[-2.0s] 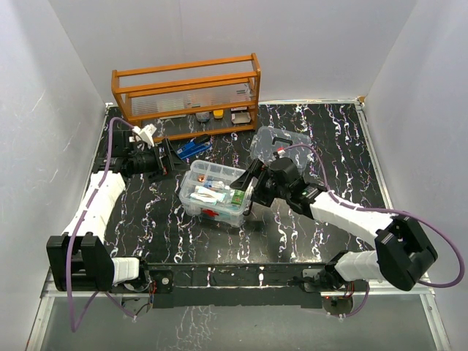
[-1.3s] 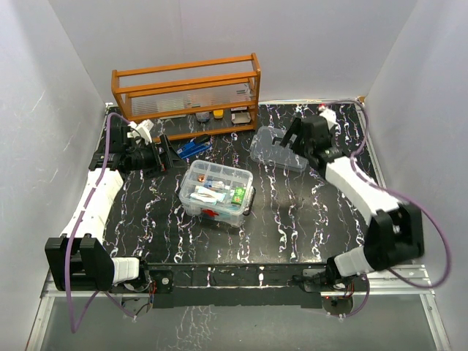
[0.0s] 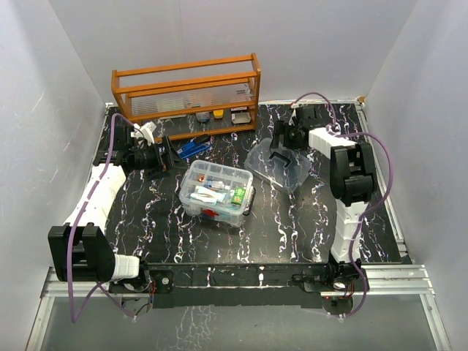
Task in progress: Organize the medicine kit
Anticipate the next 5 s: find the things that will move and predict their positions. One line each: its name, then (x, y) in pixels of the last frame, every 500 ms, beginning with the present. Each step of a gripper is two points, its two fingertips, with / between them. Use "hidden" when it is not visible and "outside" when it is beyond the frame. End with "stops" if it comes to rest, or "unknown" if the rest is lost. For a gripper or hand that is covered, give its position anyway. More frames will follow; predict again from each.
clear lid with black handle: (277, 165) (277, 181) (278, 184) (275, 186) (278, 188) (283, 189) (287, 182) (286, 172) (276, 169) (270, 167) (270, 168)
robot's left gripper: (172, 173)/(187, 166) (172, 173)/(187, 165) (174, 173)/(188, 165) (174, 170)/(189, 164) (184, 169)/(199, 165) (201, 162)/(217, 161) (231, 157)/(246, 155) (246, 154)/(260, 152) (257, 158)/(269, 154) (243, 156)/(259, 154) (236, 155)/(253, 155)
robot's right gripper: (271, 146)/(289, 148) (283, 172)/(298, 175) (285, 178)/(301, 180) (281, 180)/(299, 181) (286, 183)/(298, 184) (293, 185)/(304, 189) (300, 179)/(310, 184) (298, 171)/(307, 176) (296, 162)/(303, 165) (289, 164)/(306, 169) (277, 156)/(295, 157)

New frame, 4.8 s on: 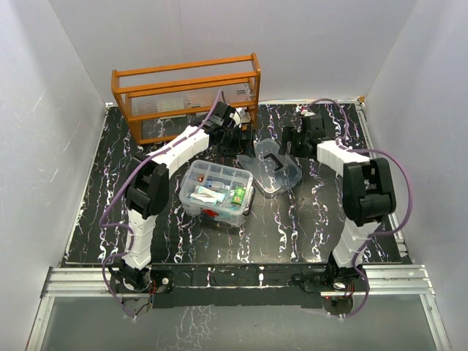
clear lid with black handle: (270, 167) (269, 169) (265, 171) (264, 171) (266, 170) (269, 171) (275, 175) (279, 178) (278, 176) stops
robot's left gripper: (237, 156)/(255, 156) (234, 154)/(252, 155) (232, 156)/(250, 157) (232, 156)/(250, 157) (231, 156)/(249, 157) (231, 156)/(249, 157) (233, 156)/(251, 156) (242, 156)/(259, 154) (245, 159)/(261, 156) (245, 163)/(261, 159) (246, 164)/(261, 160)
robot's right gripper: (280, 151)/(298, 153) (275, 159)/(292, 159) (269, 161)/(287, 159) (273, 158)/(290, 157) (269, 159)/(286, 157) (273, 160)/(285, 159) (284, 170)/(297, 171) (289, 172)/(301, 174) (293, 169)/(304, 172) (293, 164)/(305, 167) (284, 172)/(300, 174)

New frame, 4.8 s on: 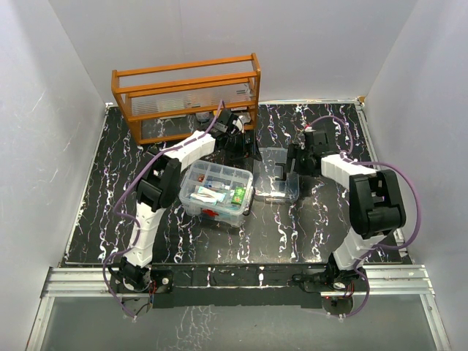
clear lid with black handle: (276, 175) (276, 173) (278, 173) (276, 169) (276, 170) (276, 169) (274, 161) (271, 136) (262, 97) (257, 72) (251, 66)
robot's left gripper: (245, 163)/(261, 159) (247, 167)/(262, 163) (248, 167)/(264, 162) (254, 165)/(267, 159) (262, 163)/(266, 161) (264, 161)/(267, 159) (266, 152)/(268, 150) (264, 131)/(266, 130) (246, 96)/(248, 94) (233, 71)/(234, 69) (227, 67)/(227, 64)
robot's right gripper: (286, 169)/(301, 172) (284, 171)/(297, 172) (286, 170)/(297, 172) (286, 166)/(295, 170) (285, 168)/(294, 172) (290, 155)/(307, 162) (297, 142)/(314, 150) (294, 136)/(306, 145) (305, 120)/(311, 128) (300, 108)/(295, 117) (267, 96)/(263, 104)

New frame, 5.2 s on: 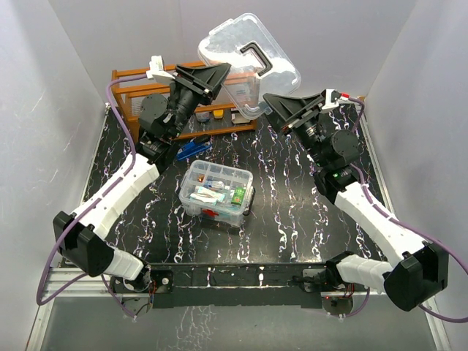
clear lid with black handle: (249, 66) (247, 70) (246, 85) (240, 109) (228, 137) (209, 173) (209, 175) (211, 173) (214, 175) (217, 180) (218, 182)
robot's left gripper: (225, 69)/(225, 66) (221, 73)/(221, 68) (208, 101)/(219, 89) (178, 134)/(194, 124) (153, 140)/(173, 131) (155, 143)/(175, 132) (154, 147)/(175, 137) (163, 168)/(182, 156) (171, 173)/(187, 163) (178, 177)/(193, 168) (181, 179)/(193, 170)
robot's right gripper: (266, 95)/(263, 101) (266, 93)/(265, 95) (265, 99)/(264, 100) (260, 104)/(260, 105) (244, 136)/(245, 137) (223, 165)/(224, 166) (227, 161)/(227, 162) (228, 152)/(228, 154) (236, 161)/(236, 163) (239, 171)/(240, 175) (240, 180)/(244, 188)

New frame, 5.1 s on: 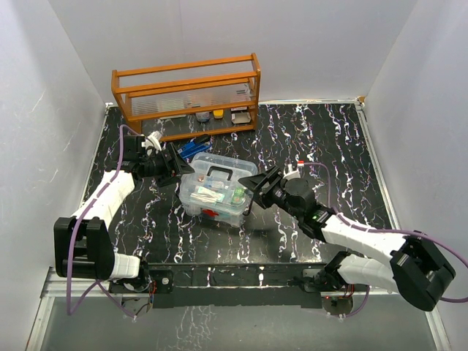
robot's left gripper: (181, 179)/(193, 171) (177, 183)/(189, 175) (180, 184)/(192, 177) (182, 184)/(191, 178) (183, 184)/(188, 180) (183, 187)/(188, 183) (183, 188)/(188, 184) (177, 182)/(188, 175) (174, 169)/(192, 166) (194, 157)/(216, 165) (194, 163)/(215, 172)
robot's right gripper: (240, 180)/(245, 189) (246, 177)/(256, 186) (245, 184)/(257, 191) (249, 188)/(257, 192) (246, 188)/(252, 190) (241, 188)/(250, 191) (238, 178)/(246, 180) (239, 170)/(249, 173) (245, 164)/(260, 171) (251, 163)/(263, 173) (245, 169)/(254, 180)

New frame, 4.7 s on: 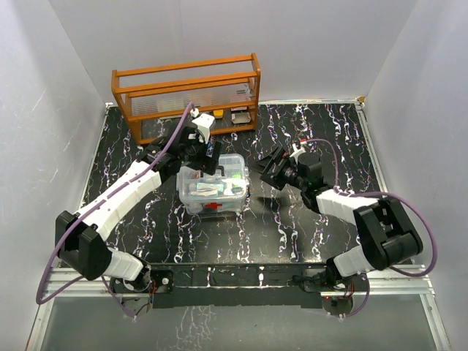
robot's left gripper: (195, 155)/(217, 163) (194, 163)/(216, 173) (195, 165)/(216, 174) (194, 165)/(215, 173) (194, 165)/(215, 173) (194, 165)/(215, 173) (194, 165)/(214, 173) (194, 165)/(214, 172) (194, 165)/(214, 172) (187, 154)/(211, 157) (142, 167)/(162, 155)
robot's right gripper: (249, 165)/(260, 176) (244, 169)/(253, 180) (237, 172)/(244, 183) (240, 173)/(247, 180) (242, 170)/(250, 176) (238, 170)/(247, 173) (239, 169)/(248, 172) (242, 170)/(248, 172) (240, 170)/(246, 171) (236, 166)/(251, 168) (227, 156)/(243, 156)

